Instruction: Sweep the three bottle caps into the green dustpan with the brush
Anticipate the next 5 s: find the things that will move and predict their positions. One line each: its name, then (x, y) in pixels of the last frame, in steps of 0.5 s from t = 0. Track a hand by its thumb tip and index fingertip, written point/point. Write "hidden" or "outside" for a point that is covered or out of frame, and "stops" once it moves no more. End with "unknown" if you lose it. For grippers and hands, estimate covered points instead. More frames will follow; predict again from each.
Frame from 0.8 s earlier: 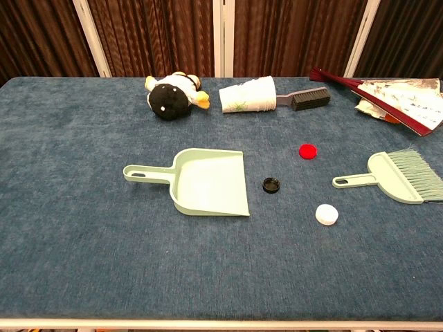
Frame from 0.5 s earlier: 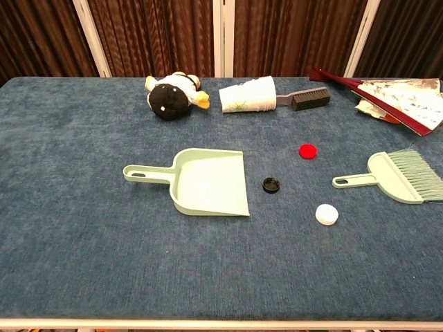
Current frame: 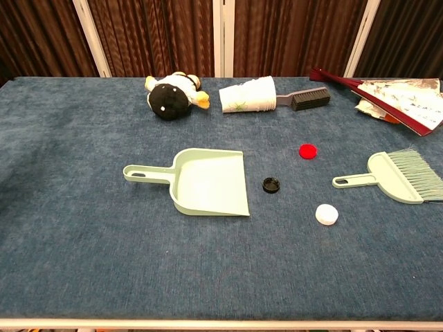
green hand brush: (399, 178) (399, 178) (399, 178) (400, 177) (411, 147) (422, 110) (427, 110) (429, 113) (404, 126) (321, 131) (281, 145)
red bottle cap: (308, 151) (308, 151) (308, 151) (308, 151) (308, 151) (308, 151) (308, 151) (308, 151) (308, 151) (308, 151) (280, 161)
left robot hand: outside (30, 136)/(57, 82) (34, 142)/(62, 89) (39, 148)/(68, 96) (71, 160)/(102, 113) (116, 186)/(140, 147) (144, 189)/(155, 164) (149, 186)/(156, 167) (152, 181)/(159, 162) (149, 177)/(157, 160) (150, 181)/(158, 164)
right robot hand: outside (363, 183)/(341, 160) (363, 186)/(345, 167) (363, 188)/(350, 174) (373, 151)/(363, 136) (387, 109)/(379, 93) (395, 107)/(386, 91) (397, 110)/(389, 94) (374, 115)/(368, 100) (295, 116)/(289, 102) (257, 125)/(251, 112)

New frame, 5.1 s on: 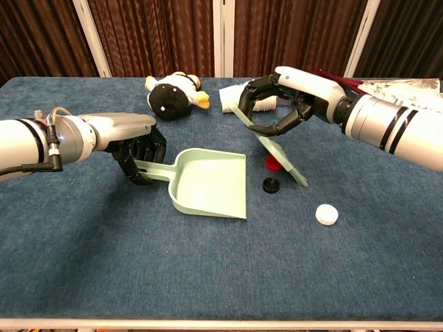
green dustpan: (201, 182) (201, 191) (206, 201) (197, 185) (202, 181) (210, 187) (206, 190) (209, 194) (207, 192) (206, 186) (207, 185)
green hand brush: (273, 147) (278, 149) (350, 190) (310, 174) (258, 156) (220, 152) (255, 150) (264, 185) (227, 155) (277, 128) (354, 138)
red bottle cap: (274, 163) (259, 173) (267, 176) (267, 176) hidden (224, 176) (217, 178) (221, 182) (219, 181) (218, 175) (219, 174)
black bottle cap: (271, 185) (266, 187) (269, 190) (269, 190) (266, 190) (227, 194) (216, 197) (219, 201) (213, 199) (208, 192) (207, 190)
white bottle cap: (327, 214) (327, 214) (327, 214) (316, 212) (273, 211) (266, 216) (266, 216) (266, 216) (227, 209) (221, 203) (220, 203)
left robot hand: (150, 182)/(159, 165) (151, 188)/(159, 171) (153, 194)/(163, 176) (147, 183)/(154, 165) (152, 180)/(160, 163) (159, 185)/(167, 167) (154, 187)/(163, 169) (158, 190)/(167, 172) (156, 189)/(165, 171) (153, 173)/(166, 153) (140, 146)/(163, 113)
right robot hand: (249, 127)/(243, 114) (259, 122)/(255, 107) (330, 163)/(326, 148) (287, 152)/(287, 136) (235, 136)/(235, 120) (197, 129)/(199, 113) (235, 122)/(235, 107) (242, 161)/(242, 145) (208, 131)/(208, 115) (259, 105)/(256, 89) (325, 132)/(318, 116)

